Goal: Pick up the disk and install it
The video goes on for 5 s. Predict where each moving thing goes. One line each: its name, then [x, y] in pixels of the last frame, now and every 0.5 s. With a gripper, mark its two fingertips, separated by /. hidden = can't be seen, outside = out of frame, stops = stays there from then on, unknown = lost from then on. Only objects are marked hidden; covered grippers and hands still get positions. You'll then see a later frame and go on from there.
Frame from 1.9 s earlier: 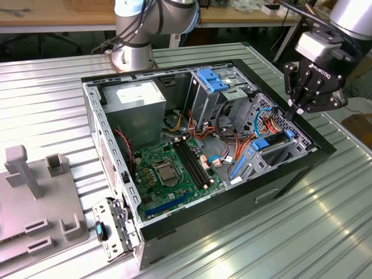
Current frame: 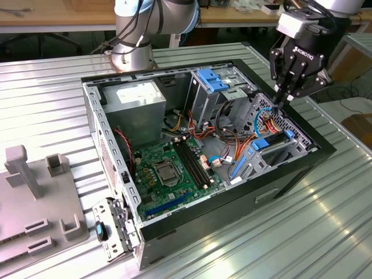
gripper: [279, 102]/[284, 106] [276, 101]/[281, 105] [276, 103]/[281, 106] [279, 112]/[285, 115] [279, 112]/[287, 116] [277, 109]/[285, 114] [280, 111]/[288, 115] [284, 114]/[286, 115] [283, 116]/[286, 117] [280, 117]/[282, 119] [280, 121]/[282, 122]

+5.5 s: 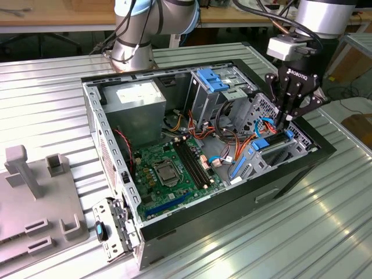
gripper: [282, 124]/[284, 125] [282, 124]/[285, 126] [282, 124]/[284, 126] [281, 125]/[283, 126] [280, 124]/[282, 125] [280, 126]/[283, 128] [277, 126]/[280, 128] [277, 126]/[279, 128] stops

